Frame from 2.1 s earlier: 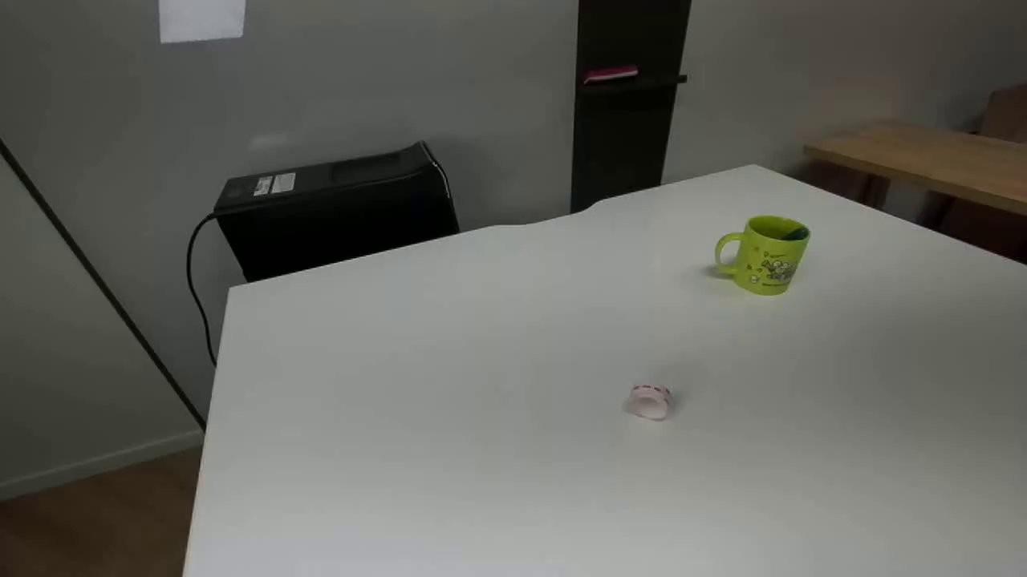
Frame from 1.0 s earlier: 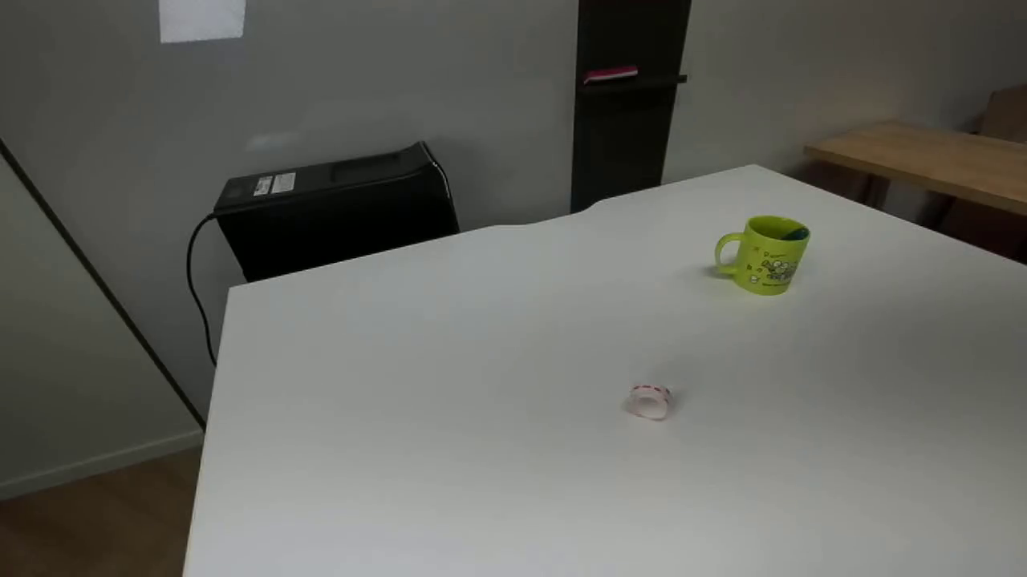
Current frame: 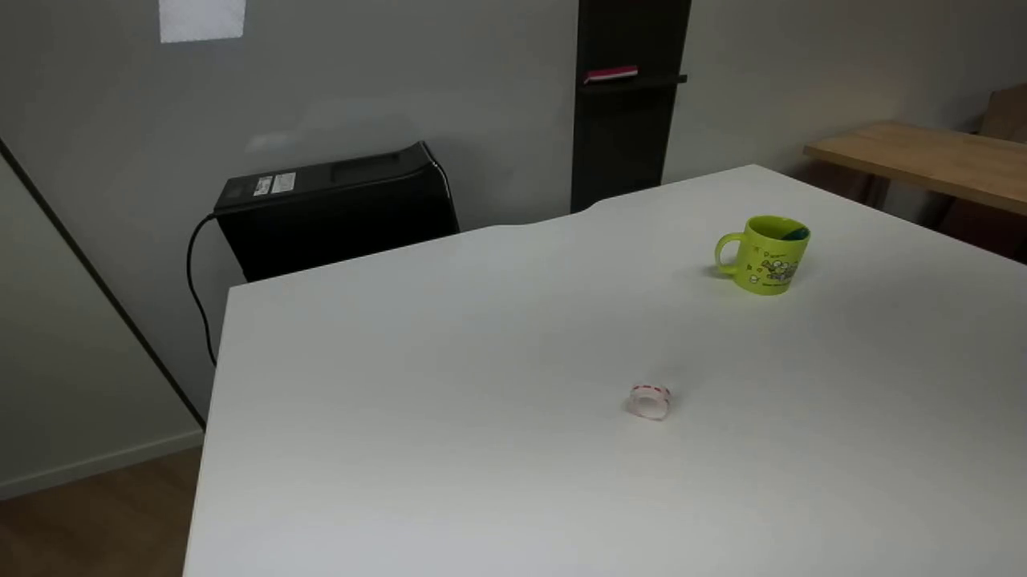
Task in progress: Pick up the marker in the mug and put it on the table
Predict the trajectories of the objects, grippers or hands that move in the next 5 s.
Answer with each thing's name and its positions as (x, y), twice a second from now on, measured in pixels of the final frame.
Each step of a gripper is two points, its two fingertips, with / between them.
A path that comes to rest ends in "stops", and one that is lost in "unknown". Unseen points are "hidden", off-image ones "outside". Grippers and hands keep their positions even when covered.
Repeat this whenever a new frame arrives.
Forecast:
gripper: outside (997, 52)/(974, 70) (932, 89)/(909, 106) (909, 106)/(885, 122) (914, 103)/(888, 117) (910, 111)/(884, 126) (886, 146)/(863, 163) (866, 175)/(844, 194) (855, 196)/(833, 218) (844, 212)/(820, 237) (827, 219)/(804, 245)

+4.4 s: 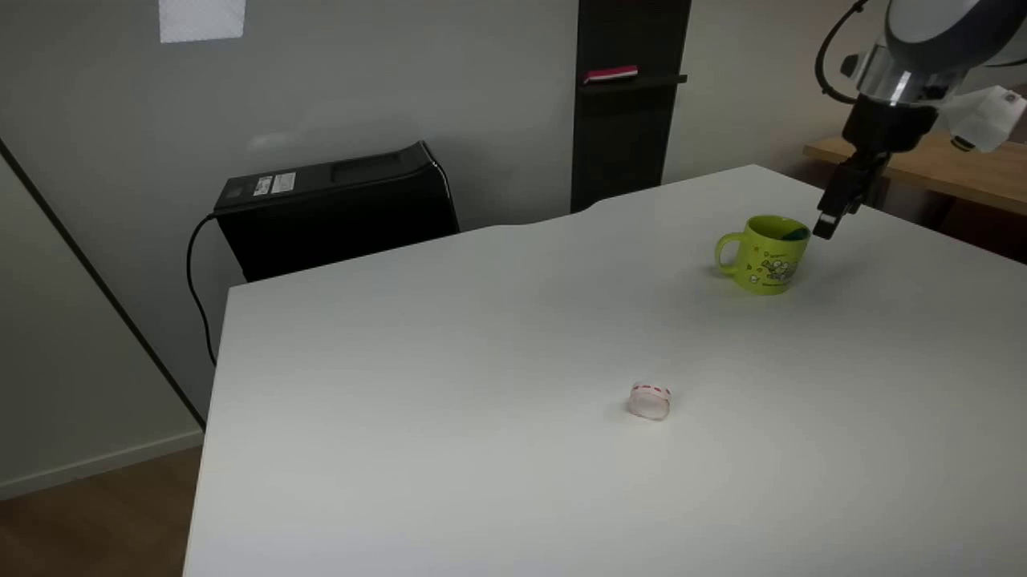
gripper: (847, 209)/(823, 233) (830, 218)/(806, 244) (820, 219)/(796, 245) (815, 214)/(790, 240) (810, 204)/(784, 229) (806, 214)/(788, 233) (807, 219)/(800, 226) (809, 219)/(802, 225) (810, 202)/(803, 208) (814, 191)/(801, 200) (828, 188)/(800, 208)

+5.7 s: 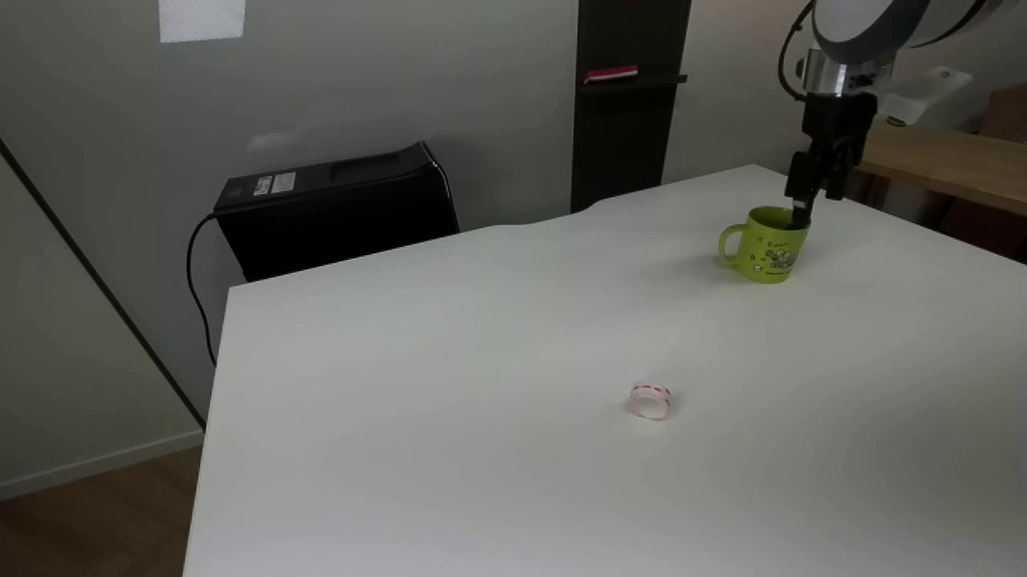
green-capped marker: (778, 240) (778, 240) (778, 240) (778, 240) (779, 239) (777, 235) (770, 217) (762, 185) (753, 154) (721, 177) (716, 235)
gripper: (832, 198)/(801, 220) (822, 202)/(791, 225) (810, 207)/(786, 226) (807, 214)/(798, 221) (808, 217)/(802, 221) (807, 211)/(801, 216) (804, 196)/(798, 201) (810, 164)/(803, 168) (792, 124)/(784, 128) (748, 143)/(741, 148) (738, 227)/(731, 233)

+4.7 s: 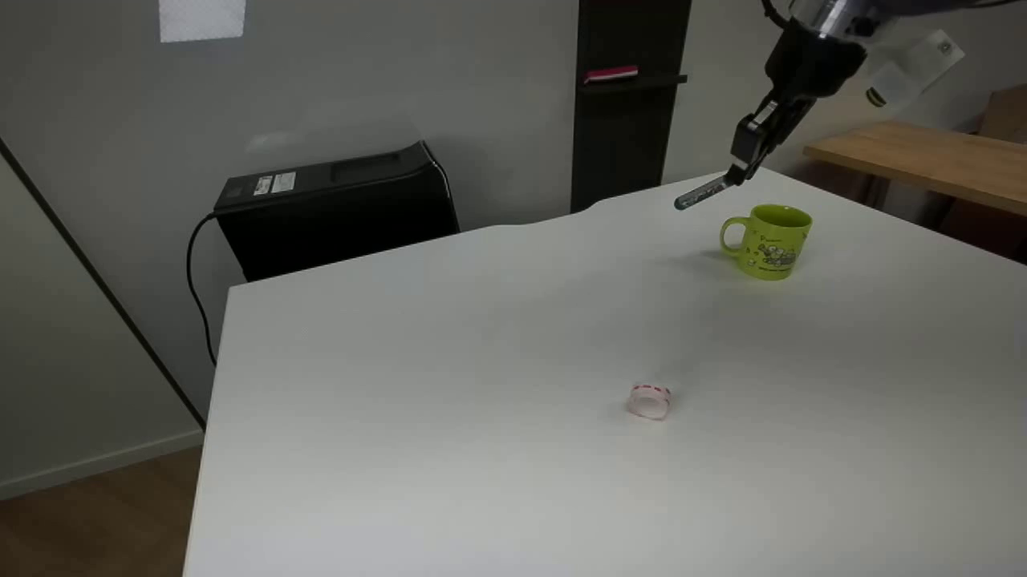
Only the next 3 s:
green-capped marker: (708, 191) (721, 257) (733, 317) (746, 358) (767, 372) (773, 372) (767, 378)
gripper: (741, 173)/(734, 179) (747, 249)/(739, 256) (771, 311)/(763, 318) (788, 372)/(781, 380) (818, 398)/(801, 415) (831, 378)/(796, 410) (815, 306)/(772, 330)

